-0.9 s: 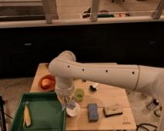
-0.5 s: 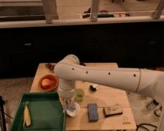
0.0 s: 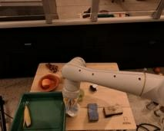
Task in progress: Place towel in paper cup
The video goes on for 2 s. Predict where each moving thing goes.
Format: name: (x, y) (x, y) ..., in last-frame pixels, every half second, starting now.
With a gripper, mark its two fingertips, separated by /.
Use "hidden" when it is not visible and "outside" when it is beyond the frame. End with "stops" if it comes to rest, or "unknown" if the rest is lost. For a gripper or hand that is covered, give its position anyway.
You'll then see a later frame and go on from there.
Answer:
blue-gray towel: (72, 108) (72, 108) (72, 109) (73, 110) (74, 111)
robot's right gripper: (70, 108)/(68, 108) (76, 109)/(63, 108) (80, 109)/(59, 107) (80, 109)/(59, 107) (82, 107)/(60, 105)

